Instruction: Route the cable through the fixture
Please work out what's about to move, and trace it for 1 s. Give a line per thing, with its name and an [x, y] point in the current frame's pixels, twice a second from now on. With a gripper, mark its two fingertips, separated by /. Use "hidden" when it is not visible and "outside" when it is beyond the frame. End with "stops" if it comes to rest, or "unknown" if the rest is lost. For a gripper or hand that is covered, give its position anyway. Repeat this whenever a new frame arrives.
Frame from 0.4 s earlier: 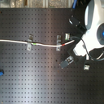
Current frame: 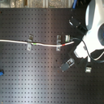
white cable with colored marks: [38, 44] [37, 44] [36, 44]
robot's right gripper: [83, 43]/[84, 43] [81, 43]/[82, 43] [79, 43]/[80, 43]

